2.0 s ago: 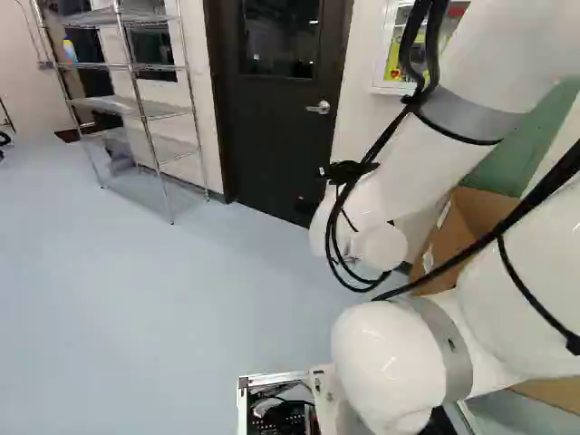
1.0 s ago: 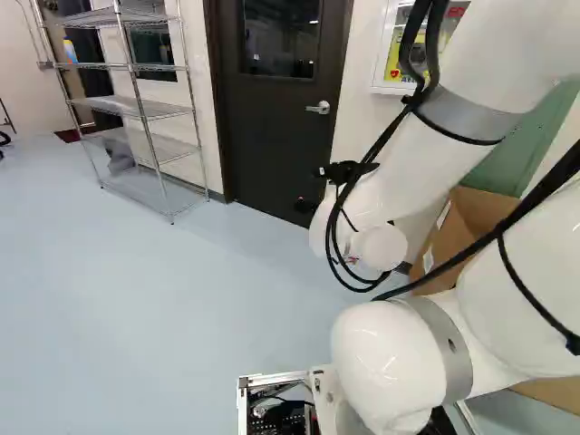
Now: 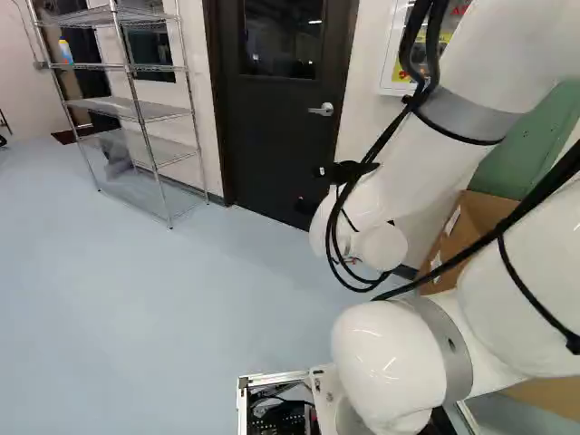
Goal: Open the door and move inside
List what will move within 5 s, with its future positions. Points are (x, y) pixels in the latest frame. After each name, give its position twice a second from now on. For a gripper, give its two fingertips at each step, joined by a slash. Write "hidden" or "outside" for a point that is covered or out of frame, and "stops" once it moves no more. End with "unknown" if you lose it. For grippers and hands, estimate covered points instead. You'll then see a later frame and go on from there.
dark door with window: (281, 110) (285, 112) (291, 115) (295, 118) (298, 121) (276, 125) (248, 129) (257, 133) stops
robot's right gripper: (302, 201)/(340, 200) (302, 201)/(340, 200) (302, 201)/(340, 200) (302, 201)/(340, 200) (302, 201)/(340, 200) (302, 201)/(340, 200) (302, 201)/(340, 200) (302, 201)/(340, 200) (302, 200)/(340, 199) (301, 199)/(340, 198) (302, 187)/(341, 186)

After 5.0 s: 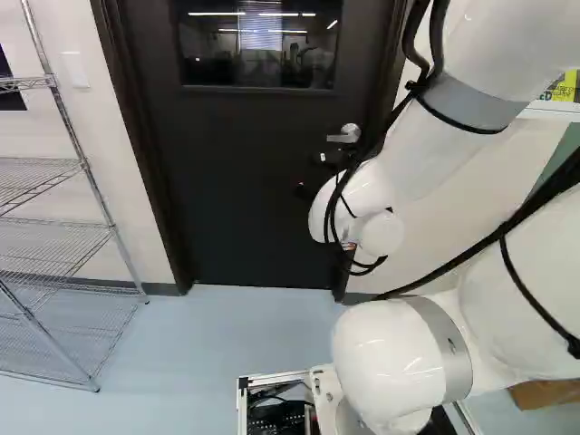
robot's right gripper: (302, 187)/(341, 186) (305, 173)/(344, 173) (308, 160)/(347, 161) (312, 147)/(351, 148) (317, 133)/(356, 135) (320, 119)/(358, 122) (318, 115)/(355, 117) (317, 122)/(353, 125) (312, 130)/(347, 132) (308, 139)/(342, 140) (307, 148)/(340, 150)

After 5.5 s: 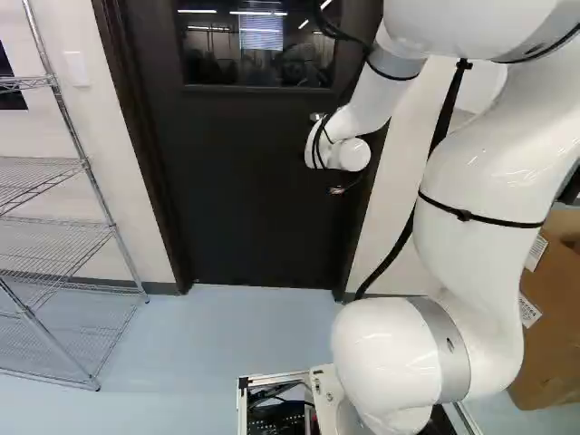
dark door with window: (256, 137) (256, 137) (256, 137) (256, 136) (256, 134) (254, 133) (251, 131) (247, 129) (243, 128) stops
robot's right gripper: (307, 157)/(339, 158) (309, 158)/(341, 161) (313, 159)/(344, 165) (315, 159)/(343, 168) (313, 155)/(340, 165) (310, 151)/(336, 160) (305, 147)/(329, 156) (294, 145)/(319, 152) (289, 145)/(314, 153) (288, 143)/(314, 150) (286, 142)/(314, 147)

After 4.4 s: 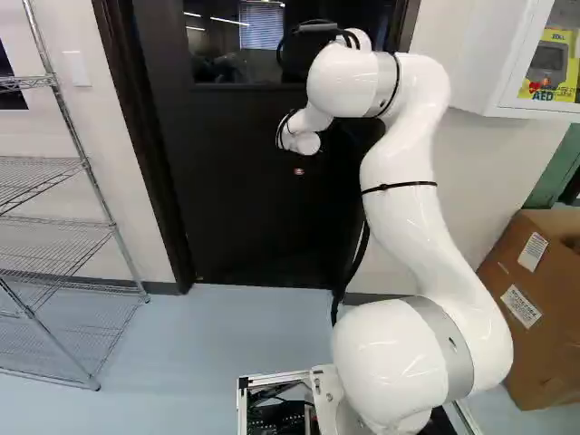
robot's right gripper: (288, 144)/(314, 151) (286, 142)/(314, 147) (285, 146)/(313, 149) (285, 150)/(315, 153) (285, 154)/(317, 158) (286, 157)/(319, 160) (284, 157)/(319, 158) stops

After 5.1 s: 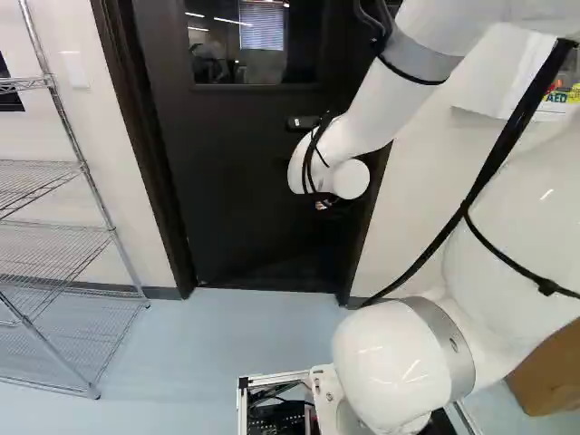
dark door with window: (244, 130) (246, 131) (238, 135) (226, 140) (219, 145) (218, 148) (217, 149) (216, 150) stops
robot's right gripper: (281, 160)/(317, 158) (281, 160)/(317, 158) (281, 160)/(317, 158) (281, 160)/(317, 158) (281, 160)/(317, 158) (281, 160)/(317, 158) (281, 160)/(317, 158) (281, 160)/(317, 158) (280, 158)/(316, 156) (277, 154)/(312, 153) (269, 150)/(303, 149)

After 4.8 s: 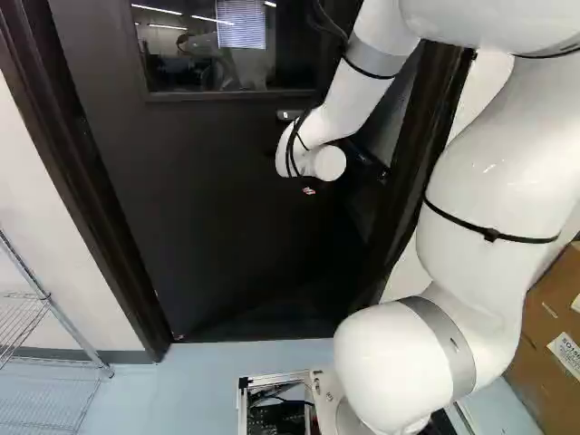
dark door with window: (215, 150) (208, 149) (202, 148) (195, 147) (188, 146) (183, 145) (179, 144) (174, 143) (168, 143) (164, 142) (163, 142)
robot's right gripper: (274, 151)/(307, 151) (262, 148)/(295, 147) (255, 144)/(287, 145) (243, 142)/(275, 143) (230, 141)/(262, 141) (219, 140)/(251, 140) (206, 139)/(239, 139) (193, 139)/(227, 139) (187, 139)/(221, 139) (191, 141)/(225, 141) (196, 146)/(231, 144)

